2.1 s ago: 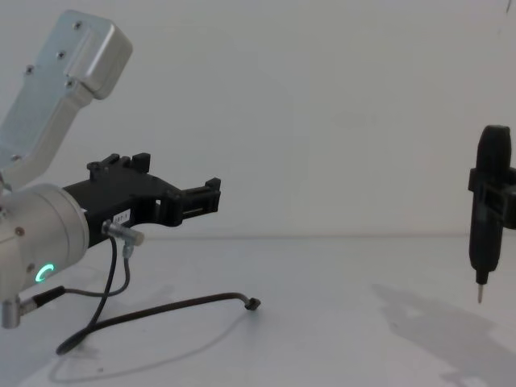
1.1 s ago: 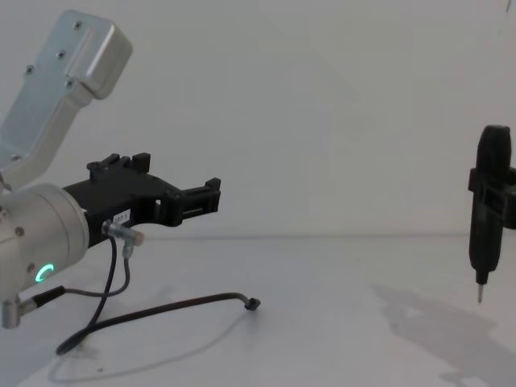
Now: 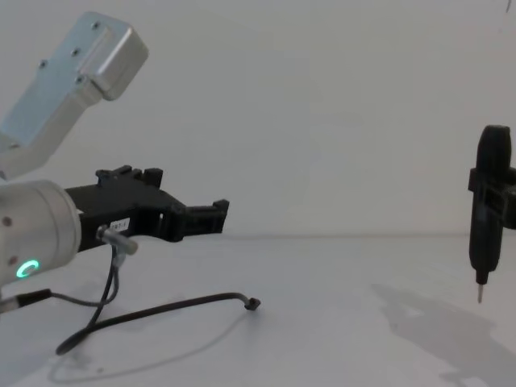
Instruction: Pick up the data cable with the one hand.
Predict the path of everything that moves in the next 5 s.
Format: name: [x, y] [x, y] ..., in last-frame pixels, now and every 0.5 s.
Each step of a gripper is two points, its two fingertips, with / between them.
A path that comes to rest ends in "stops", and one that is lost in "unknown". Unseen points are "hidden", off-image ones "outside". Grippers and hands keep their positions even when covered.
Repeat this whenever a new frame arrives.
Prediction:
black data cable: [119, 302] [119, 302] [119, 302] [119, 302] [119, 302] [119, 302] [114, 296] [107, 292] [112, 284] [121, 273] [137, 255]
black tester screwdriver: [489, 205] [489, 205] [489, 205] [489, 205] [489, 205] [489, 205] [489, 205] [489, 205] [492, 180] [498, 140] [488, 107]
left gripper: [154, 178]/[221, 216] [156, 187]/[223, 229] [155, 196]/[226, 239] [140, 223]/[213, 269] [147, 260]/[216, 308] [160, 264]/[224, 309] [176, 267]/[214, 294] [187, 273]/[202, 284] [197, 263]/[206, 269] [207, 243]/[217, 249] [231, 220]/[239, 229]
right gripper: [473, 181]/[489, 178] [473, 181]/[489, 178] [473, 181]/[489, 178] [473, 181]/[489, 178] [473, 181]/[489, 178] [473, 181]/[489, 178] [473, 181]/[489, 178] [473, 181]/[489, 178] [478, 155]/[494, 153] [485, 113]/[501, 112] [478, 77]/[493, 78]

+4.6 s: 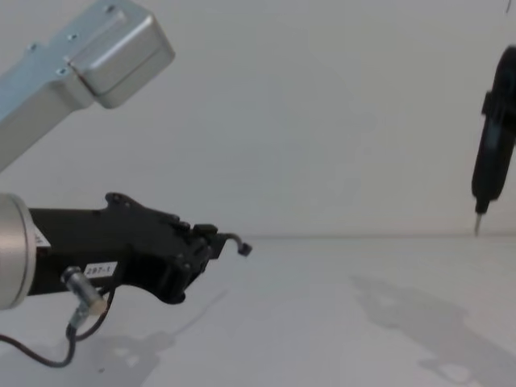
black data cable: [123, 271] [141, 251] [158, 231] [179, 214] [205, 217] [196, 211] [183, 205] [170, 200] [163, 198] stops
black tester screwdriver: [499, 131] [485, 101] [471, 70] [457, 44] [471, 32] [500, 23] [487, 15] [462, 5] [432, 0] [396, 0] [372, 0]
left gripper: [210, 239]/[219, 245] [236, 216]/[244, 226] [263, 193]/[268, 206] [291, 176]/[295, 192] [321, 190]/[324, 208] [308, 184]/[310, 202] [288, 175]/[291, 192] [270, 166]/[273, 182] [258, 160]/[261, 176] stops
right gripper: [487, 104]/[502, 104] [476, 71]/[491, 72] [465, 37]/[479, 39] [453, 7]/[467, 10] outside outside outside outside outside outside outside

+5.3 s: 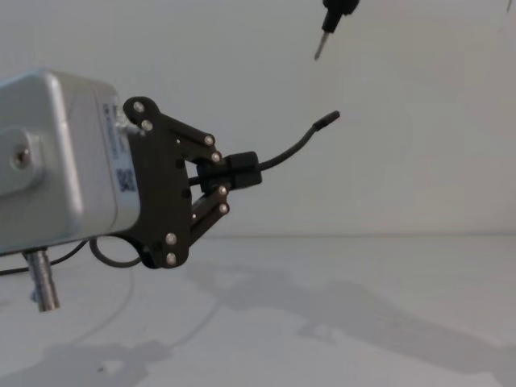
black tester screwdriver: [361, 0] [374, 0] [397, 0] [401, 25] [401, 29] [393, 15] [386, 6] [382, 4] [377, 0] [371, 1] [368, 0]

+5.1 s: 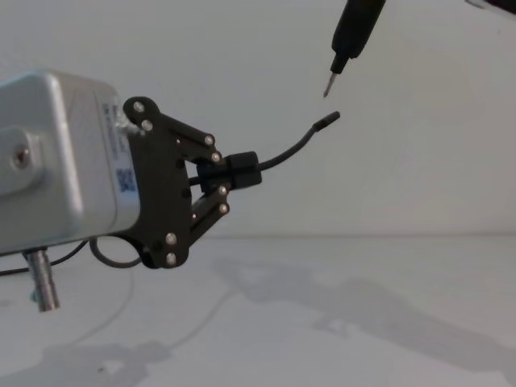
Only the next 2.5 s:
black tester screwdriver: [368, 0] [369, 11] [370, 22] [372, 24] [374, 26] [376, 27]

